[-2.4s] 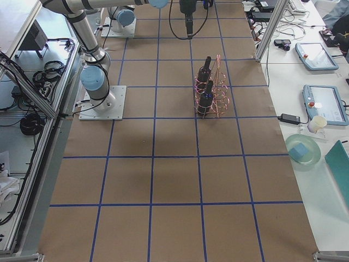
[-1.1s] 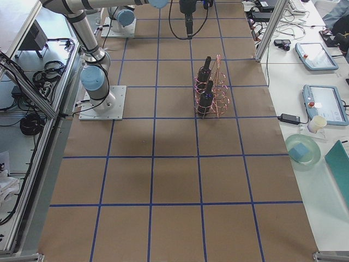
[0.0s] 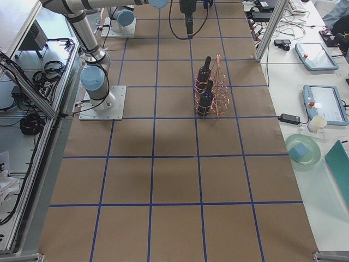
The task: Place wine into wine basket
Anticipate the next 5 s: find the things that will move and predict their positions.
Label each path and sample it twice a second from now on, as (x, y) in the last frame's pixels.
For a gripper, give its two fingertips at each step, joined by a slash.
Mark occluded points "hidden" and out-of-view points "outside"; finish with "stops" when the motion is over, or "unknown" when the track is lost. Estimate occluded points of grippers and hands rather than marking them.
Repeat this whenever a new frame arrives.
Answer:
dark wine bottle: (206, 2) (205, 5) (204, 9) (194, 16) (186, 23) (183, 27) stops
robot's left gripper: outside outside outside (197, 1)/(197, 3) (188, 8)/(187, 10) (185, 12)/(185, 15) (185, 14)/(184, 17) (185, 14)/(185, 17) (185, 11)/(184, 15) outside outside
robot's right gripper: (190, 29)/(190, 40) (190, 29)/(190, 40) (189, 29)/(190, 40) (189, 29)/(190, 40) (189, 29)/(190, 40) (189, 29)/(190, 40) (189, 29)/(190, 40) (189, 29)/(190, 40) (189, 29)/(190, 40) (189, 29)/(190, 40) (188, 23)/(189, 33)

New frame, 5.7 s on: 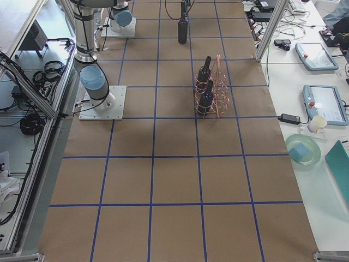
robot's right gripper: (189, 8)/(186, 17) (186, 5)/(182, 14) (185, 5)/(181, 14) (184, 9)/(181, 18) (184, 11)/(182, 18) (184, 12)/(183, 18) (183, 14)/(183, 19) (183, 15)/(183, 18) (182, 15)/(181, 18) (183, 13)/(182, 16) (186, 16)/(186, 19)

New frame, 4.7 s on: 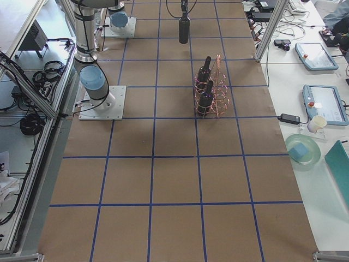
dark wine bottle: (184, 28) (181, 38) (179, 48) (191, 64) (202, 72) (205, 74) (206, 75) (206, 77) (207, 77) stops
robot's right gripper: (185, 13)/(185, 16) (184, 19)/(183, 23) (180, 29)/(181, 33) (192, 47)/(192, 52) (204, 52)/(204, 56) (209, 54)/(209, 58) (209, 56)/(210, 60) (208, 57)/(209, 62) stops

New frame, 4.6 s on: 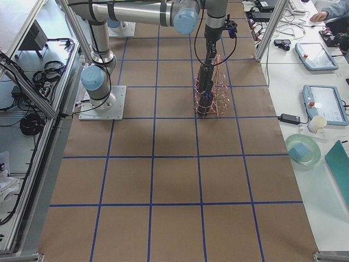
dark wine bottle: (207, 78) (206, 81) (206, 83) (206, 86) stops
robot's right gripper: (208, 59)/(209, 63) (207, 61)/(208, 65) (207, 64)/(208, 68) (209, 70)/(210, 74) (208, 72)/(209, 76) (206, 73)/(207, 78) (208, 71)/(210, 78) (209, 54)/(212, 65) (192, 30)/(193, 41) (188, 27)/(189, 38) (186, 29)/(187, 40)

